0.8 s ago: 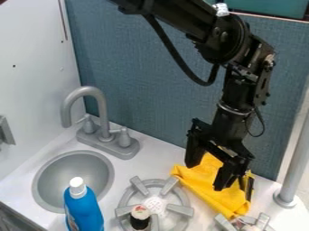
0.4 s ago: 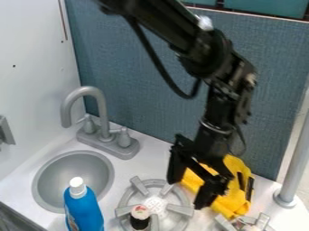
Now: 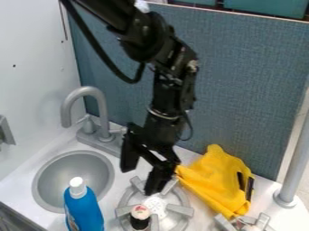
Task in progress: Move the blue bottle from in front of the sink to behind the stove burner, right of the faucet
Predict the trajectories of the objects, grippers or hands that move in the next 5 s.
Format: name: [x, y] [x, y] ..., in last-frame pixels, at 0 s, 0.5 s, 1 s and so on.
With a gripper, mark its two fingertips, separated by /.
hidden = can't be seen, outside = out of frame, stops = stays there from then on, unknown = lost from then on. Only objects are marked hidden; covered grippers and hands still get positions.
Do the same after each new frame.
blue detergent bottle: [84, 212] [84, 212] [84, 212] [84, 212] [84, 212] [93, 209] [124, 160] [135, 143] [134, 151] stops
black robot gripper: [127, 170]/[149, 193] [83, 168]/[106, 190] [56, 163]/[77, 186] [59, 175]/[78, 194] [63, 183]/[77, 195] [73, 182]/[84, 190] [105, 139]/[116, 145] [121, 126]/[135, 129] [125, 133]/[140, 135] [123, 138]/[149, 138] [126, 137]/[157, 141]

